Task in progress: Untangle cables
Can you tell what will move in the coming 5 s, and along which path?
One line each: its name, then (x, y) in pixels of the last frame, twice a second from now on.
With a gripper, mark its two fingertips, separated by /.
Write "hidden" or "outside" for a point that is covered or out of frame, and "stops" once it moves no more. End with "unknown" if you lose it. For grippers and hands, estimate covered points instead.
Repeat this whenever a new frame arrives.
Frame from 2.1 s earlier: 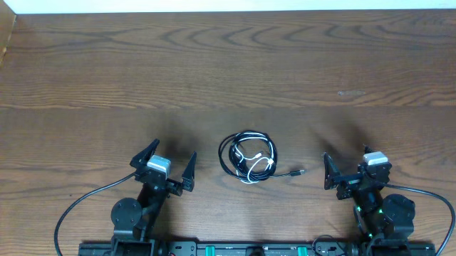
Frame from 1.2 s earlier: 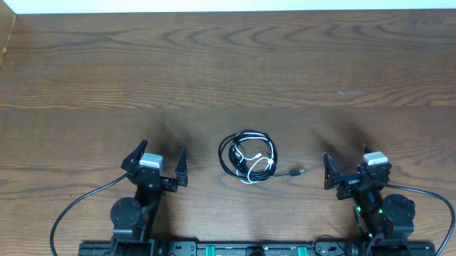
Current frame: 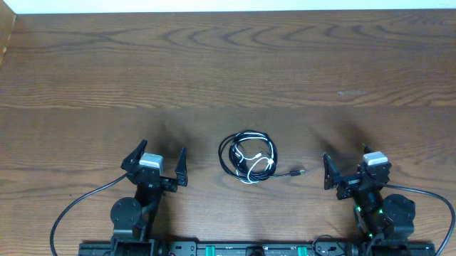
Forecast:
robot's left gripper: (147, 141)/(184, 149) (146, 121)/(185, 135) (180, 86)/(209, 103) (192, 95)/(216, 115) (227, 109)/(253, 132) (236, 102)/(267, 127) (235, 103)/(266, 126) (235, 103)/(266, 126) (242, 105)/(271, 126) (243, 113)/(270, 133) (234, 140)/(256, 156)
robot's right gripper: (325, 156)/(362, 149) (340, 151)/(385, 136) (345, 128)/(393, 113) (345, 128)/(393, 112) (345, 132)/(392, 116) (342, 127)/(386, 114) (339, 108)/(383, 91) (338, 102)/(382, 90) (344, 107)/(388, 97) (343, 111)/(387, 102) (343, 111)/(387, 102)

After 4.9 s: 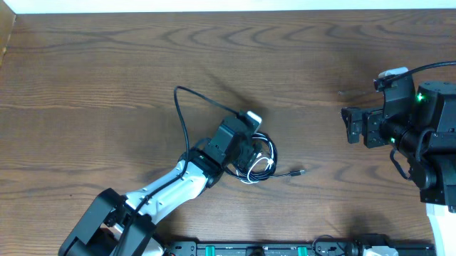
black cable: (250, 157) (252, 157) (255, 153) (257, 149) (258, 142) (259, 133) (271, 139) (271, 136) (278, 132) (289, 116) (293, 114)
white cable: (254, 156) (254, 156) (257, 152) (259, 148) (260, 145) (261, 144) (266, 149) (279, 144) (286, 135) (294, 117) (299, 117)
robot's left gripper: (240, 128)/(260, 143) (241, 146)/(247, 150) (252, 132)/(253, 133) (252, 132)/(253, 133) (257, 118)/(258, 119) (266, 117)/(267, 118) (275, 124)/(276, 125) (275, 118)/(276, 119) (271, 128)/(272, 129) (249, 116)/(276, 138) (253, 111)/(281, 133)
robot's right gripper: (343, 111)/(387, 102) (343, 111)/(387, 103) (343, 112)/(387, 103) (343, 112)/(386, 104) (327, 121)/(362, 115) (291, 140)/(320, 132) (282, 136)/(308, 127) (284, 135)/(302, 129) (295, 128)/(295, 128) (310, 108)/(310, 108) (315, 107)/(315, 107)

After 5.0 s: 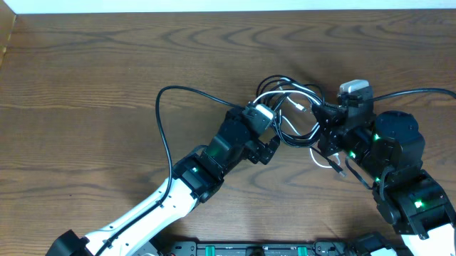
black cable: (293, 114) (309, 112) (309, 109) (304, 108) (293, 129) (281, 134) (278, 143) (278, 147) (284, 146) (291, 144) (296, 158)
white cable: (299, 117) (309, 114) (310, 113) (310, 117) (294, 141) (279, 142) (284, 143) (288, 141) (292, 138) (295, 134) (305, 143)
robot's left gripper: (253, 111)/(281, 133) (247, 106)/(279, 130) (266, 94)/(295, 124) (280, 90)/(300, 111) (289, 102)/(290, 103) (280, 106)/(281, 107) (280, 106)/(281, 107) (280, 106)/(281, 107) (267, 96)/(283, 114) (250, 93)/(279, 121) (255, 100)/(280, 128)
robot's right gripper: (315, 107)/(315, 107) (329, 105)/(329, 105) (330, 102)/(330, 102) (325, 104)/(325, 104) (326, 109)/(326, 109) (305, 121)/(332, 115) (278, 127)/(301, 119) (274, 125)/(288, 119) (282, 120)/(282, 120) (302, 108)/(302, 108) (316, 110)/(316, 110)

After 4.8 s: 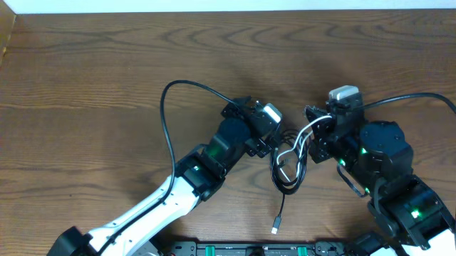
black cable: (289, 165) (307, 148) (309, 155) (308, 161) (299, 161) (285, 140) (271, 119) (188, 94) (112, 96) (79, 100) (123, 98)
white cable: (299, 145) (313, 141) (313, 145) (313, 148) (313, 147) (324, 134) (335, 121) (320, 108) (296, 116) (378, 178) (445, 210)
robot's left gripper: (252, 98)/(279, 125) (265, 102)/(288, 132) (285, 109)/(302, 145) (290, 119)/(301, 156) (292, 123)/(301, 152) (292, 121)/(292, 123) (253, 100)/(254, 101) (140, 67)/(142, 67) (49, 79)/(51, 78) (20, 94)/(21, 93) (112, 60)/(113, 60)
robot's right gripper: (308, 111)/(308, 111) (318, 109)/(318, 109) (316, 110)/(316, 110) (316, 111)/(316, 111) (316, 111)/(316, 111) (328, 111)/(328, 111) (406, 114)/(406, 114) outside outside outside outside

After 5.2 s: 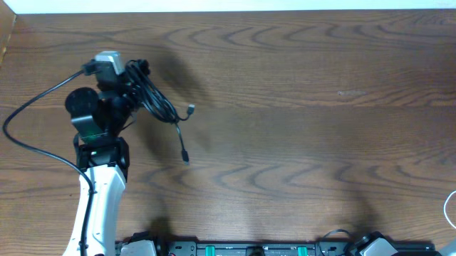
black cable: (155, 98) (180, 107) (187, 112) (211, 125) (234, 139) (230, 132) (219, 107) (212, 90) (209, 90) (206, 89) (204, 89)
white cable: (449, 208) (450, 203) (451, 198) hidden hidden (452, 188) stops
robot's left gripper: (143, 61)/(145, 61) (174, 70)/(175, 71) (182, 73)/(183, 73) (219, 87)/(220, 88) (244, 97)/(245, 98) (238, 92)/(239, 93) (183, 72)/(208, 83) (145, 67)/(173, 71) (123, 79)/(151, 75) (132, 79)/(160, 77) (139, 82)/(166, 81)
robot's right gripper: outside outside outside (410, 50)/(453, 56) (308, 96)/(346, 82) (260, 126)/(291, 102) (253, 125)/(285, 101) (234, 122)/(262, 100) (227, 97)/(250, 85) (225, 97)/(244, 90) (224, 102)/(242, 96)

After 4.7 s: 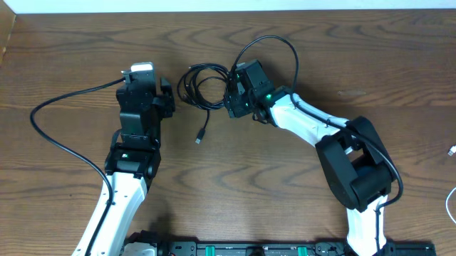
black cable: (204, 89) (204, 89) (204, 89) (206, 94) (225, 86) (231, 85) (228, 94) (233, 111) (247, 135) (254, 146) (254, 146)
robot's left gripper: (134, 81)/(162, 79) (144, 82)/(170, 82) (144, 82)/(170, 82) (144, 83)/(170, 82) (156, 88)/(179, 90) (195, 95)/(215, 104) (205, 86)/(223, 101) (206, 89)/(223, 103) (206, 91)/(223, 104) stops
robot's right gripper: (225, 103)/(245, 96) (220, 95)/(239, 89) (218, 84)/(235, 82) (229, 91)/(229, 91) (236, 78)/(236, 78) (245, 68)/(245, 68) (235, 77)/(235, 77) (230, 73)/(230, 73) (243, 110)/(278, 90) (270, 136)/(306, 127) (276, 152)/(304, 145)

